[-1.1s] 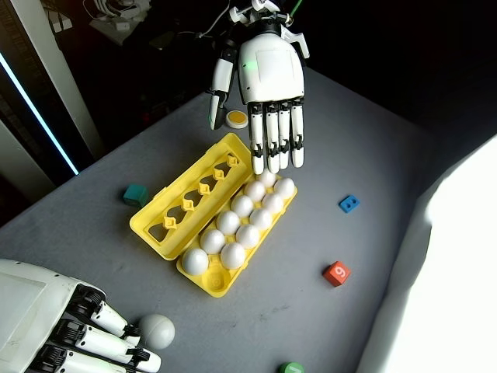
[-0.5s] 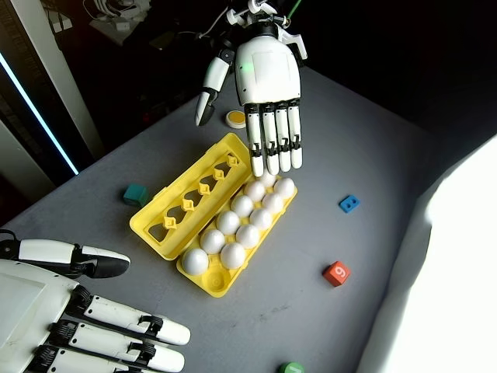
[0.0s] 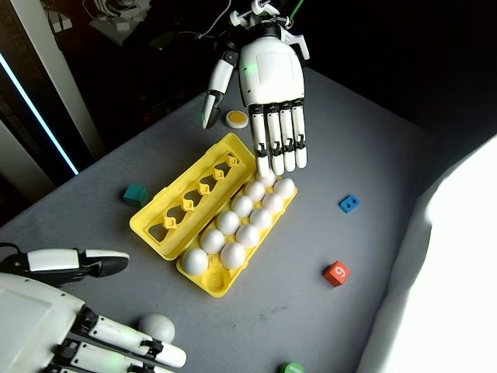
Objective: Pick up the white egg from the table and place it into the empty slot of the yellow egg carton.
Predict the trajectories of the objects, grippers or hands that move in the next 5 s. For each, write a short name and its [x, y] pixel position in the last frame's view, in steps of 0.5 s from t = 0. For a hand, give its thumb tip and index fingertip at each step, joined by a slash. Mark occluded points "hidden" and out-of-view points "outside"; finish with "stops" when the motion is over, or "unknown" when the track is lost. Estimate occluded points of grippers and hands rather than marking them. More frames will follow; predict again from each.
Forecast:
white egg: [156, 332] [156, 332] [156, 332] [156, 332] [156, 332] [158, 334] [159, 334] [170, 326] [193, 307] [211, 268] [217, 259]
left robot hand: [127, 260]/[185, 360] [136, 287]/[184, 365] [145, 305]/[185, 366] [153, 293]/[186, 354] [153, 304]/[178, 358] [147, 317]/[171, 352] [145, 322]/[170, 351] [155, 315]/[181, 344] [179, 295]/[206, 326] [196, 256]/[222, 285] [199, 248]/[229, 279]

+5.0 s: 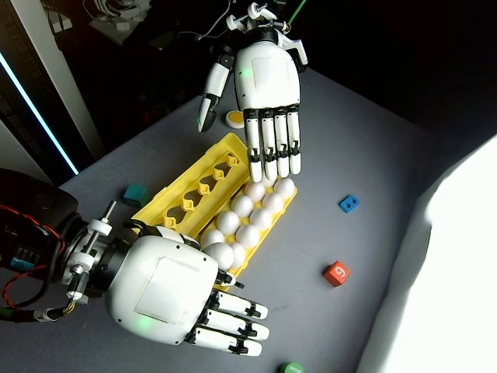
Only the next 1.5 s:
white egg: [217, 259] [217, 277] stops
left robot hand: [199, 248]/[229, 279] [207, 239]/[228, 286] [217, 231]/[257, 308] [164, 256]/[215, 320]

